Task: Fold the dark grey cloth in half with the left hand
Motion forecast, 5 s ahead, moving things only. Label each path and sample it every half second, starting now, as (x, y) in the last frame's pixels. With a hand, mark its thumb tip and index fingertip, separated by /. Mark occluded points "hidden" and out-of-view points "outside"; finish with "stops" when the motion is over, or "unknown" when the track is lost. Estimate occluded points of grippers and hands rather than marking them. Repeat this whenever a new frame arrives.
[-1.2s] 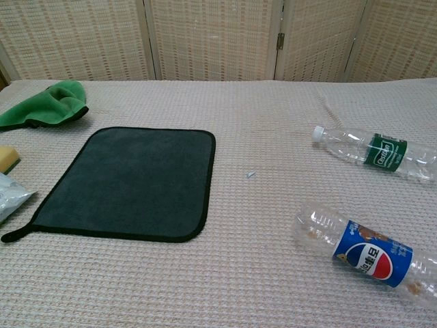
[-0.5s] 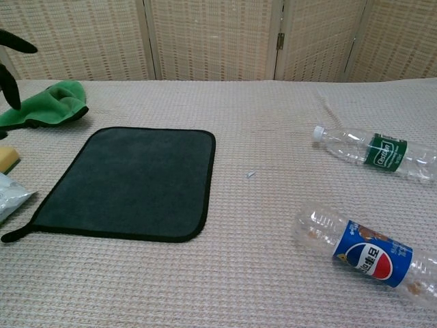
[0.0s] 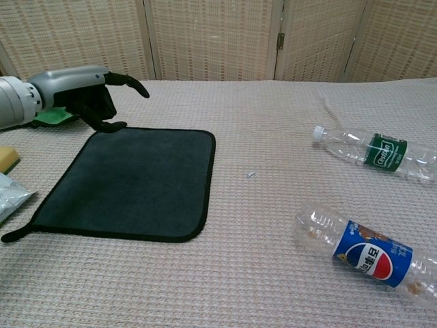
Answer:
dark grey cloth with yellow underside: (132, 184) (132, 184) (132, 184) (132, 184) (132, 184) (132, 184) (132, 183) (132, 182) (131, 184) (128, 194) (125, 201)
left robot hand: (126, 124)/(148, 96) (126, 124)/(137, 111) (130, 136)/(138, 125) (137, 137)/(143, 127) (135, 138)/(139, 129) (134, 136)/(134, 130) (132, 132)/(133, 128) (134, 125)/(135, 121) (128, 133)/(130, 128) (111, 162)/(113, 156) (96, 189)/(99, 184)

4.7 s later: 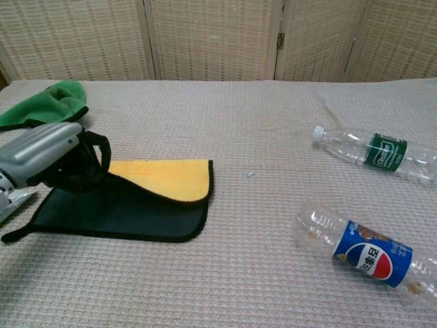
left robot hand: (102, 177)/(104, 171) (92, 197)/(95, 192) (87, 224)/(94, 216) (72, 231)/(96, 203) (92, 242)/(128, 191) (137, 247)/(172, 203) (142, 258)/(176, 218) (142, 270)/(176, 232) (145, 271)/(180, 228) (122, 222)/(156, 174) (80, 238)/(114, 200)

